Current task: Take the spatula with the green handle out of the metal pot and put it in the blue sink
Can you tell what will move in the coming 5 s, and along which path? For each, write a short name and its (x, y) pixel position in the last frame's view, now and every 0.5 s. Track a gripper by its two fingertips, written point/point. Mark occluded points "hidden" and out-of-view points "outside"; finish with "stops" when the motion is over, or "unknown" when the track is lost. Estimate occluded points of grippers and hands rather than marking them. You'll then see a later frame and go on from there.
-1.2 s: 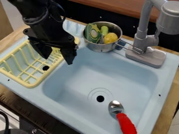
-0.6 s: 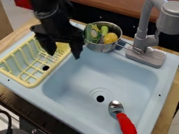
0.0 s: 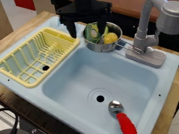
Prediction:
spatula with green handle: (102, 37) (102, 37) (102, 37) (102, 37) (102, 37) (102, 38) (102, 37) (102, 37) (102, 37) (101, 34) (101, 29)
yellow toy potato: (110, 39) (110, 39) (110, 39) (110, 39) (110, 39) (109, 40) (109, 40) (109, 40) (109, 41) stops
black robot gripper: (74, 38)/(102, 34) (81, 37)/(107, 33) (87, 36)/(111, 31) (89, 37)/(110, 32) (89, 38)/(109, 34) (91, 40)/(104, 36) (94, 38)/(104, 35) (97, 37)/(104, 35) (99, 35)/(104, 34) (98, 32)/(103, 31) (96, 28)/(101, 27)

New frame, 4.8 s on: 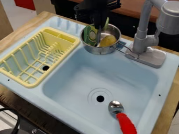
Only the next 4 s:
spatula with green handle: (101, 31) (98, 31) (83, 56) (72, 73) (72, 80) (73, 89) (73, 93) stops
black robot gripper: (97, 29)/(102, 28) (93, 32)/(98, 31) (78, 56)/(83, 57) (66, 74)/(71, 74) (67, 80)/(72, 81) (63, 80)/(72, 80) (60, 77)/(74, 77) (58, 71)/(77, 71) (55, 65)/(81, 65)

